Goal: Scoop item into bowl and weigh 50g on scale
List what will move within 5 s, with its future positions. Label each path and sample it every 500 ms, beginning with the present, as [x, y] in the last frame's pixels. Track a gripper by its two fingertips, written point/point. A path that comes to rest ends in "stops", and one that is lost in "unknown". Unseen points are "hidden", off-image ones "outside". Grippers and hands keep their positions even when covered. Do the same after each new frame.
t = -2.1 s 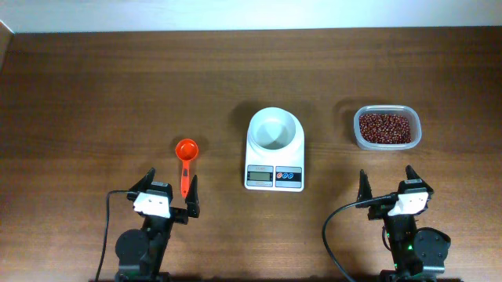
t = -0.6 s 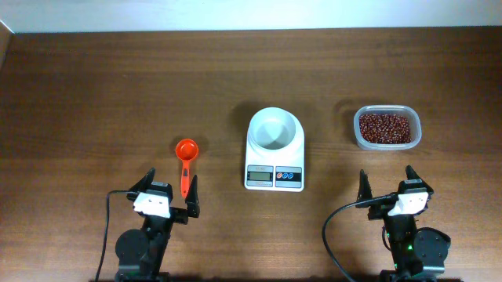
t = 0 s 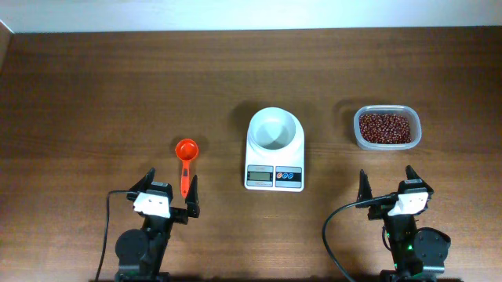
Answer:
orange measuring scoop: [186, 161] [186, 161] [186, 161] [186, 161] [186, 161] [186, 161] [186, 161] [186, 161] [184, 162] [179, 159] [177, 150]
robot's left gripper: [155, 169]/[195, 176] [152, 168]/[193, 175] [140, 159]/[185, 167] [145, 133]/[188, 138] [159, 144]/[196, 146] [152, 145]/[187, 145] [157, 152]/[188, 152] [163, 154]/[185, 154] [167, 155]/[184, 155] [176, 155]/[176, 155] [170, 135]/[170, 135]

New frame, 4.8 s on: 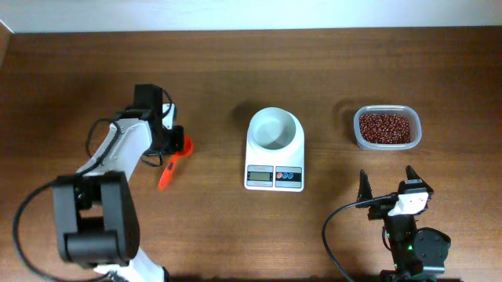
orange measuring scoop: [177, 156] [177, 142] [184, 142] [197, 138] [226, 134] [251, 133] [260, 134] [266, 135] [282, 126] [318, 104] [335, 97]
robot's left gripper: [175, 148]/[175, 148] [168, 134]/[168, 134] [174, 142]/[174, 142] [188, 142]/[188, 142] [225, 144]/[225, 144] [251, 141]/[251, 141] [261, 143]/[261, 143] [261, 143]/[261, 143] [261, 156]/[264, 116] [239, 125]/[246, 119] [267, 147]/[267, 147]
robot's right gripper: [363, 172]/[406, 168] [363, 172]/[406, 168] [364, 163]/[406, 159] [310, 123]/[321, 121] [256, 144]/[271, 144] [260, 146]/[273, 148] [265, 145]/[272, 146] [271, 142]/[271, 142] [273, 139]/[273, 139] [314, 111]/[314, 111] [344, 107]/[344, 107]

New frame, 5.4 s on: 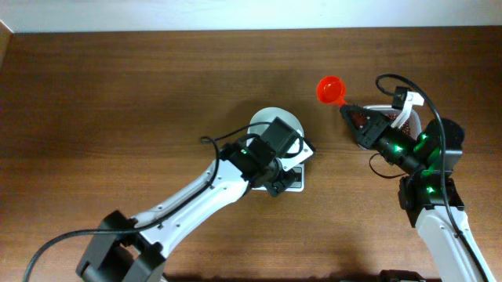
orange measuring scoop: [338, 98] [337, 102] [337, 102] [337, 103] [336, 103] [336, 103] [336, 103] [336, 105] [336, 106] [360, 101] [356, 110]
robot's left gripper: [284, 173]/[284, 173] [284, 174]/[284, 174] [280, 176]/[280, 176] [280, 177]/[280, 177] [280, 176]/[280, 176] [280, 175]/[280, 175] [280, 174]/[280, 174] [280, 174]/[280, 174] [282, 162]/[282, 163] [234, 137]/[270, 163] [232, 153]/[261, 185]
robot's right gripper: [342, 108]/[342, 108] [341, 112]/[341, 112] [341, 112]/[341, 112] [341, 113]/[341, 113] [341, 113]/[341, 113] [341, 113]/[341, 113] [341, 113]/[341, 113] [341, 115]/[341, 115] [341, 115]/[341, 115] [365, 109]/[365, 109] [361, 119]/[361, 119]

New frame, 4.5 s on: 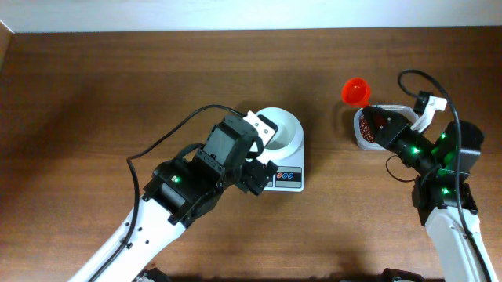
orange measuring scoop: [362, 100] [356, 110] [399, 128] [396, 131] [392, 130] [390, 131] [391, 132] [399, 127] [388, 118] [340, 115] [305, 118]
robot's left gripper: [234, 137]/[270, 163] [232, 157]/[260, 190] [244, 155]/[271, 188] stops
robot's right gripper: [365, 109]/[365, 109] [360, 120]/[360, 120] [399, 134]/[399, 134] [403, 138]/[403, 138] [394, 136]/[394, 136] [394, 139]/[394, 139] [403, 141]/[403, 141] [409, 136]/[410, 136] [403, 127]/[403, 127] [351, 122]/[351, 122] [307, 125]/[307, 125]

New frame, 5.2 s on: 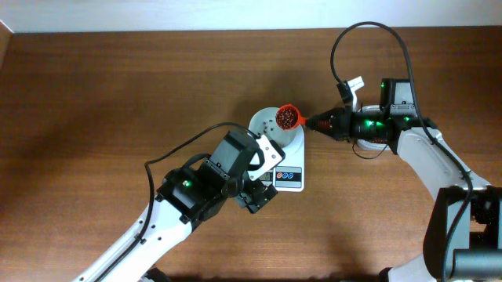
orange measuring scoop: [297, 120] [292, 121] [289, 121] [286, 120] [285, 118] [332, 76] [391, 118] [394, 131] [386, 132] [385, 132] [397, 127]
robot's right gripper: [307, 124]/[307, 124] [300, 126]/[300, 126] [298, 125]/[298, 125] [298, 125]/[298, 125] [298, 123]/[298, 123] [325, 89]/[325, 89] [402, 122]/[402, 122] [401, 140]/[401, 140] [388, 137]/[388, 137] [386, 137]/[386, 137] [407, 134]/[407, 134]

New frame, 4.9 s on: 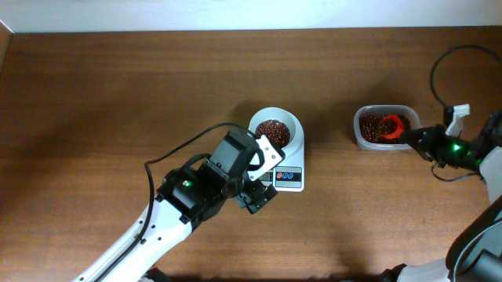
orange measuring scoop: [396, 130] [398, 117] [340, 118] [299, 122] [293, 124] [292, 121] [286, 123] stops
robot's right gripper: [404, 135]/[404, 135] [406, 125]/[406, 125] [333, 120]/[333, 120] [316, 124]/[316, 124] [302, 128]/[302, 128] [300, 126]/[300, 126] [295, 127]/[295, 127] stops

